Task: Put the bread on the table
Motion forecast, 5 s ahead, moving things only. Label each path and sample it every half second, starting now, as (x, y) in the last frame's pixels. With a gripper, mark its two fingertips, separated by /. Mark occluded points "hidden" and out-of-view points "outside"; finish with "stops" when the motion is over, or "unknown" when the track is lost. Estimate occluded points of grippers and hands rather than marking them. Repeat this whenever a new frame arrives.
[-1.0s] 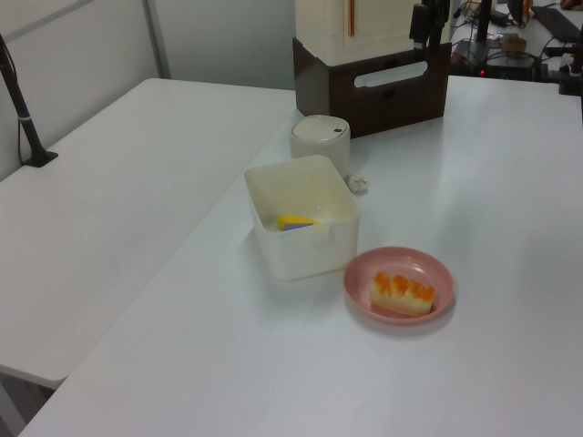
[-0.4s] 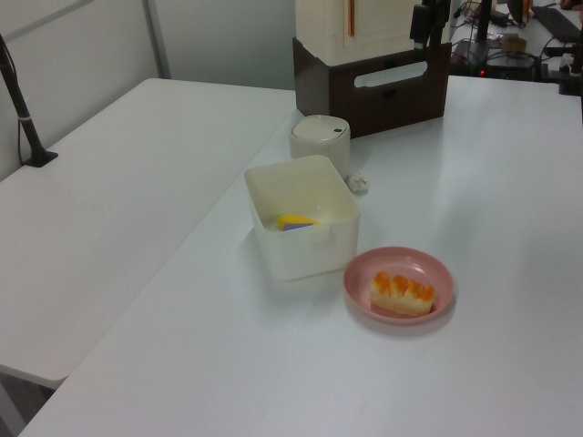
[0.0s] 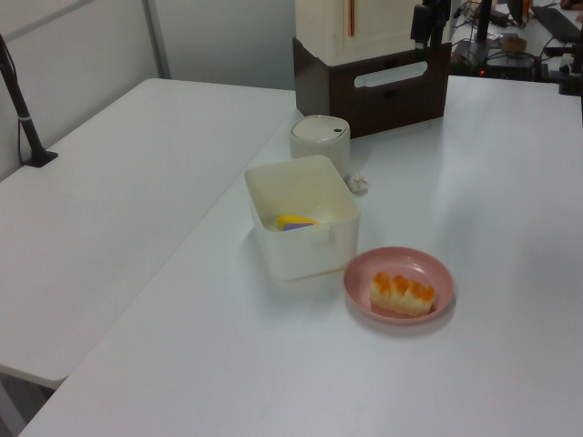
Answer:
gripper: (436, 47)/(420, 61) (436, 50)/(421, 64) (438, 50)/(424, 66) (438, 53)/(424, 69) (437, 61)/(424, 78) (438, 107)/(430, 127) (438, 171)/(426, 198) (433, 203)/(416, 232) (426, 243)/(407, 275) (420, 271)/(403, 305) (410, 281)/(398, 305)

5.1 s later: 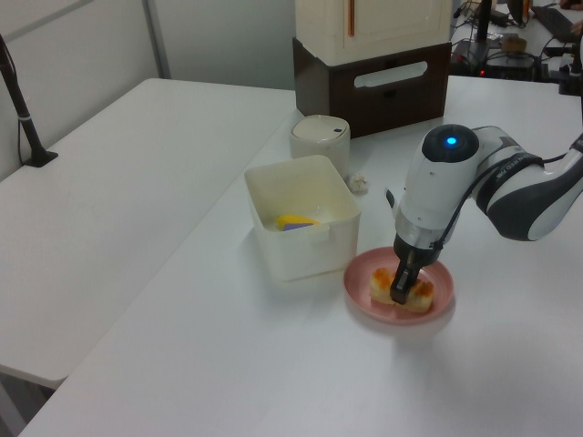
bread with orange top: (402, 290) (416, 252) (430, 195) (431, 181) (434, 198) (438, 202) stops
gripper: (407, 284)/(399, 300) (416, 253)/(416, 259) (432, 195)/(433, 199) (434, 180)/(434, 184) (437, 196)/(438, 203) (434, 170)/(437, 199) (423, 137)/(422, 165) (420, 77)/(408, 98) (428, 53)/(409, 64) stops

